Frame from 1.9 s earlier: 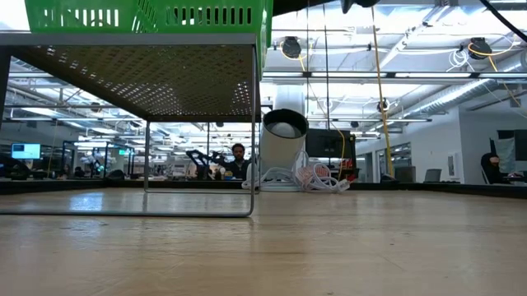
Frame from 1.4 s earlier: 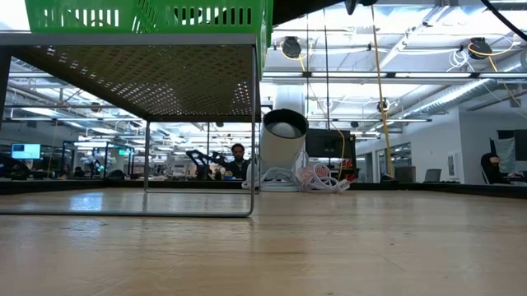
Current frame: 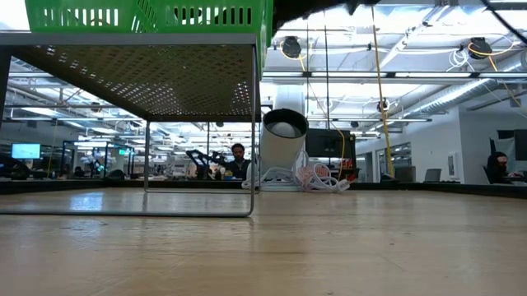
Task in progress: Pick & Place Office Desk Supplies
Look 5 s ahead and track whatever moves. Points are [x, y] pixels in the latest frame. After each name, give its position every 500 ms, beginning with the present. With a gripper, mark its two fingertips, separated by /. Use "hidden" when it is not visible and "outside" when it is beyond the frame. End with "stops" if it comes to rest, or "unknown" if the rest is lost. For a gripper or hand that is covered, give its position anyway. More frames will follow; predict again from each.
robot's left gripper: [205, 3]/outside outside [147, 31]/[147, 13] [130, 38]/[128, 16] [128, 56]/[126, 37] [130, 74]/[129, 56] [125, 57]/[111, 39] [126, 64]/[122, 51] stops
robot's right gripper: [219, 16]/[223, 21] outside [388, 31]/[382, 42] [407, 41]/[400, 52] [406, 68]/[400, 77] [406, 78]/[400, 85] stops

